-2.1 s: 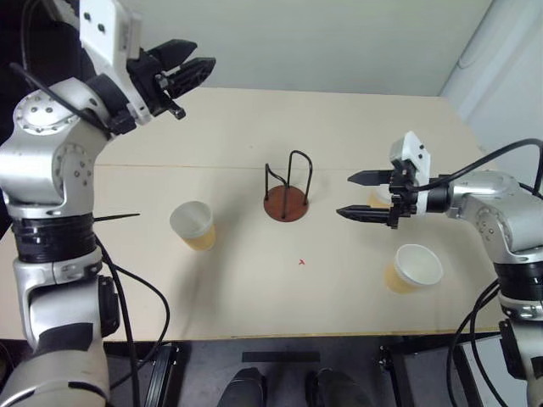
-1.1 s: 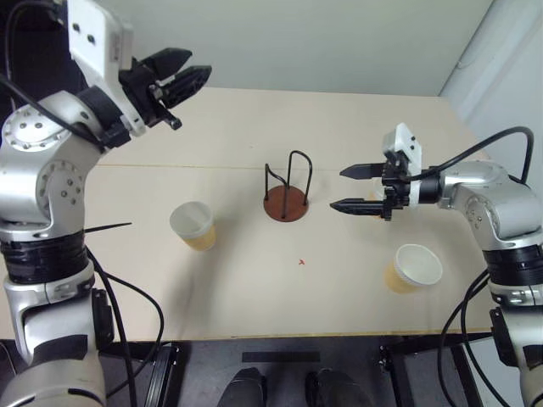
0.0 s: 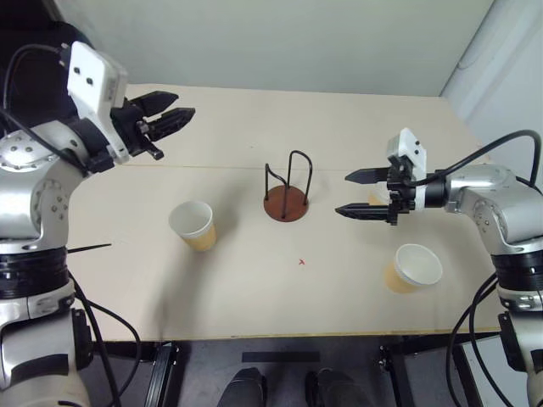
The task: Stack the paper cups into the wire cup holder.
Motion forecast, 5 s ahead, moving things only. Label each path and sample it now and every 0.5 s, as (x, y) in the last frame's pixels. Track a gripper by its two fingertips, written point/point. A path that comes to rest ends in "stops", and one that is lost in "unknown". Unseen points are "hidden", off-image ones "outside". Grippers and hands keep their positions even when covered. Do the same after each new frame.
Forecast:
wire cup holder with wooden base: (288, 192) (288, 192) (288, 192) (288, 192) (288, 192) (288, 192) (291, 192) (298, 197) (304, 210) (310, 221) (316, 232)
left gripper: (178, 96)/(195, 109) (186, 112)/(201, 124) (227, 132)/(238, 142) (239, 147)/(253, 167) (248, 151)/(265, 177) (262, 157)/(277, 182) (272, 168)/(279, 181) (283, 176)/(284, 180) (290, 184)/(292, 189) (297, 194)/(299, 199) (305, 203)/(306, 209)
right gripper: (344, 178)/(334, 209) (345, 174)/(335, 206) (349, 181)/(339, 214) (354, 179)/(343, 213) (357, 179)/(345, 213) (360, 180)/(348, 213) (360, 181)/(347, 214) (364, 181)/(353, 216) (372, 178)/(362, 216) (377, 176)/(367, 215) (382, 174)/(372, 214)

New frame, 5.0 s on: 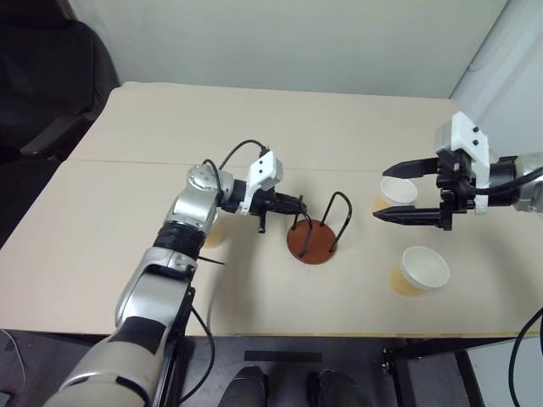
yellow paper cup: (393, 197) (393, 197) (393, 197) (393, 197) (393, 197) (393, 197) (393, 197) (395, 197) (401, 191) (380, 173) (357, 175)
left gripper: (305, 203)/(306, 209) (317, 202)/(317, 221) (294, 194)/(294, 213) (281, 168)/(283, 200) (276, 160)/(276, 198) (270, 158)/(269, 198) (270, 158)/(268, 198) (271, 157)/(270, 198) (274, 158)/(271, 199) (276, 160)/(273, 200) (278, 161)/(275, 201)
right gripper: (382, 174)/(372, 214) (383, 173)/(373, 214) (383, 172)/(372, 213) (384, 170)/(373, 209) (391, 172)/(382, 210) (399, 174)/(391, 212) (400, 182)/(394, 217) (399, 193)/(395, 220) (402, 191)/(397, 203) (384, 175)/(378, 186) (364, 178)/(358, 190)

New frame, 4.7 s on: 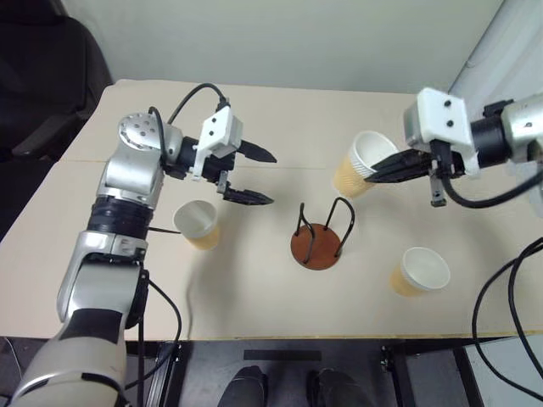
yellow paper cup: (364, 164) (352, 182) (340, 200) (325, 221) (322, 226) stops
yellow paper cup: (417, 269) (417, 269) (417, 269) (417, 269) (417, 269) (417, 269) (417, 269) (417, 269) (416, 262) (415, 255) (414, 247)
left gripper: (277, 161)/(274, 201) (279, 161)/(276, 201) (282, 160)/(277, 201) (282, 161)/(277, 202) (285, 167)/(279, 207) (293, 167)/(285, 208) (295, 168)/(287, 208) (297, 172)/(286, 214) stops
right gripper: (371, 167)/(364, 180) (359, 186)/(354, 198) (347, 204)/(344, 215) (327, 199)/(331, 227) (348, 196)/(351, 230) (380, 230)/(384, 263) (402, 255)/(409, 286) (416, 256)/(423, 287) (418, 254)/(422, 278) (417, 254)/(419, 269) (417, 253)/(415, 260)

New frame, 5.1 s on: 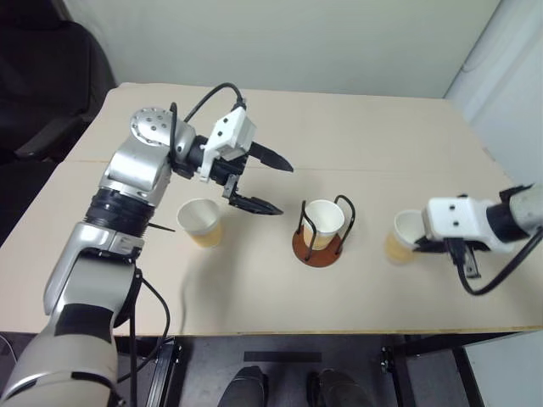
yellow paper cup: (411, 237) (406, 166) (363, 150) (343, 181) (334, 197) (329, 205) (323, 218) stops
left gripper: (294, 170)/(283, 213) (291, 176)/(280, 217) (290, 177)/(280, 219) (292, 178)/(282, 219) (293, 178)/(283, 220) (291, 178)/(281, 220) (283, 173)/(274, 214) (244, 169)/(238, 210) (218, 177)/(208, 219) (191, 186)/(177, 228) (198, 201)/(181, 240)
right gripper: (415, 242)/(412, 250) (412, 173)/(408, 181) (372, 157)/(368, 169) (352, 188)/(350, 198) (343, 202)/(341, 211) (335, 210)/(338, 218) (325, 169)/(327, 203) (345, 140)/(341, 183) (358, 148)/(355, 190) (371, 156)/(368, 198) (375, 160)/(374, 200)

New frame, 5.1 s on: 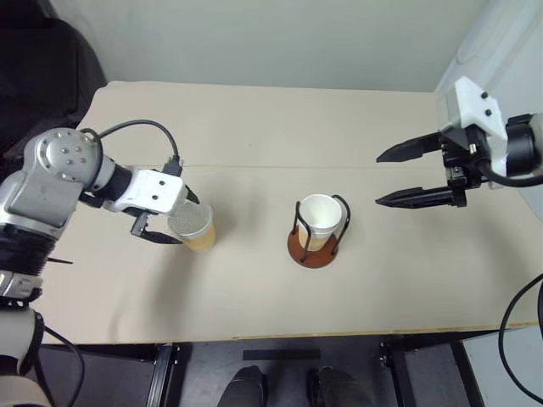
yellow paper cup: (196, 225) (195, 223) (193, 221) (194, 219) (216, 188) (263, 137) (304, 143) (317, 175) (319, 186) (317, 198) (315, 212)
left gripper: (200, 203)/(182, 242) (197, 214)/(187, 242) (193, 225)/(191, 240) (193, 231)/(196, 237) (212, 196)/(219, 208) (252, 142)/(264, 162) (289, 142)/(301, 169) (305, 174)/(310, 197) (308, 187)/(311, 208) (310, 198)/(307, 216) (310, 191)/(293, 215)
right gripper: (376, 160)/(375, 201) (375, 164)/(376, 206) (373, 169)/(375, 212) (370, 173)/(373, 216) (379, 177)/(381, 220) (378, 182)/(380, 222) (378, 182)/(380, 222) (378, 182)/(380, 222) (377, 183)/(379, 224) stops

